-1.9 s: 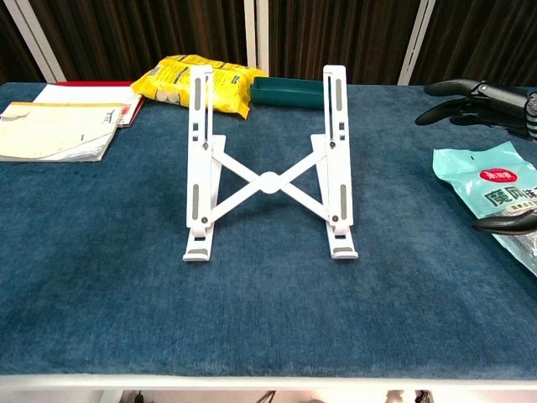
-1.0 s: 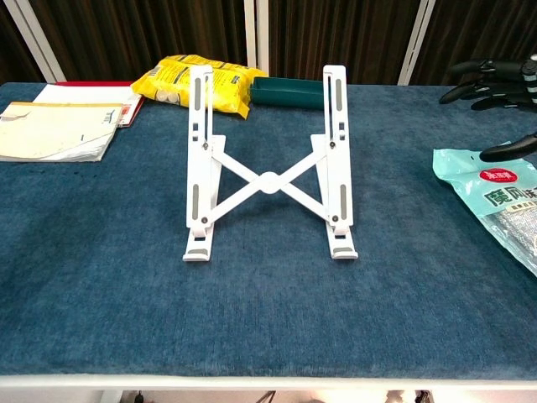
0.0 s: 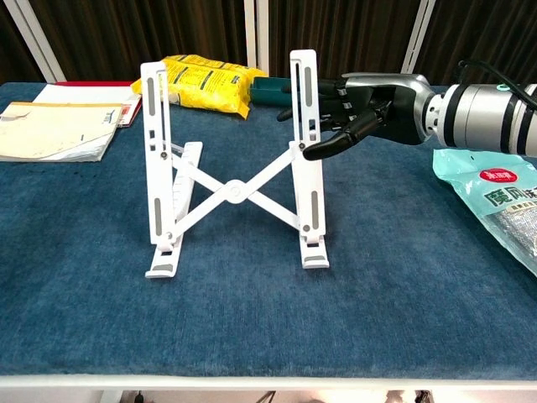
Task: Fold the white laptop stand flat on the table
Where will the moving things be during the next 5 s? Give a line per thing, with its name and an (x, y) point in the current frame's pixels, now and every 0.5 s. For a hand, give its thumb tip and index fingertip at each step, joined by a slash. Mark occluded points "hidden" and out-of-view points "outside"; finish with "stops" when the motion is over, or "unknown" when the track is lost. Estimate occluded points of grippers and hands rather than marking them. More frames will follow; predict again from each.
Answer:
white laptop stand: (236, 172) (215, 176) (214, 185) (213, 190) stops
left robot hand: outside outside outside outside outside (86, 133)/(137, 32) (111, 179)/(165, 78) (109, 225)/(166, 125) (109, 242)/(166, 141) (98, 239)/(154, 140) (86, 230)/(142, 128)
right robot hand: (305, 154)/(283, 89) (326, 174)/(263, 86) (333, 177)/(275, 121) (377, 140)/(308, 93) (466, 49)/(391, 12) (513, 0)/(458, 0) (518, 0)/(460, 0) (521, 2)/(460, 0) (522, 4)/(460, 0) (522, 6)/(460, 0) (526, 32)/(451, 2)

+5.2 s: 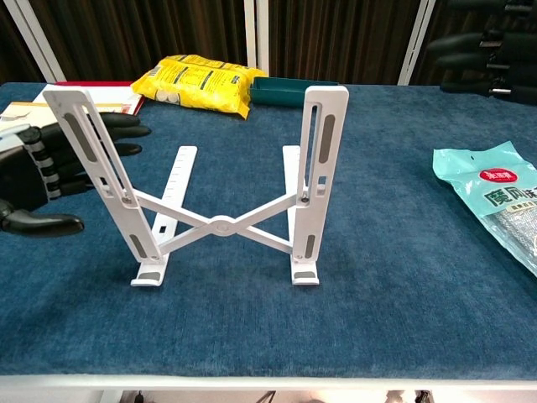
white laptop stand: (211, 192) (211, 192) (218, 189) (230, 192) (232, 211) (232, 211) (232, 211) (232, 211) (230, 211) (231, 217) (232, 224)
left robot hand: (81, 225)/(138, 121) (48, 193)/(89, 82) outside outside (39, 139)/(82, 40) (128, 157)/(174, 79) (149, 169)/(193, 94) (154, 176)/(197, 102) (162, 182)/(207, 110) (180, 187)/(221, 114) (190, 195)/(231, 120)
right robot hand: (529, 46)/(446, 3) (382, 212)/(327, 108) (287, 185)/(278, 95) (332, 127)/(341, 64) (378, 142)/(364, 99) (353, 215)/(354, 188) (341, 230)/(346, 207) (323, 233)/(326, 212) (312, 232)/(313, 212) (294, 234)/(297, 214) (282, 240)/(284, 219)

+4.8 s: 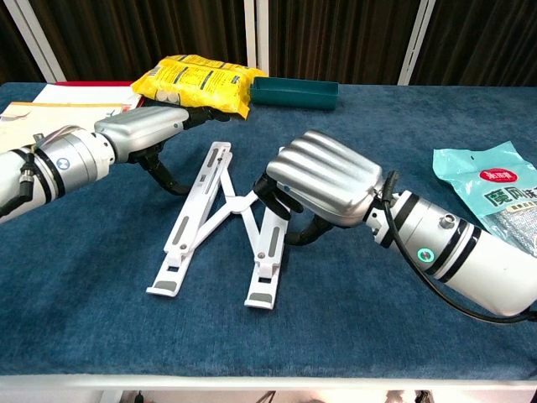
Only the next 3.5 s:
white laptop stand: (232, 222) (233, 228) (232, 233) (232, 233) (232, 233) (234, 224) stops
left robot hand: (188, 191)/(228, 118) (193, 201)/(236, 123) (128, 157)/(158, 65) (60, 149)/(74, 50) (40, 149)/(50, 48) (23, 140)/(27, 34) outside outside
right robot hand: (285, 238)/(288, 217) (277, 243)/(279, 222) (288, 264)/(182, 191) (299, 249)/(189, 220) (277, 253)/(170, 228) (258, 237)/(199, 218) (295, 207)/(215, 147) outside

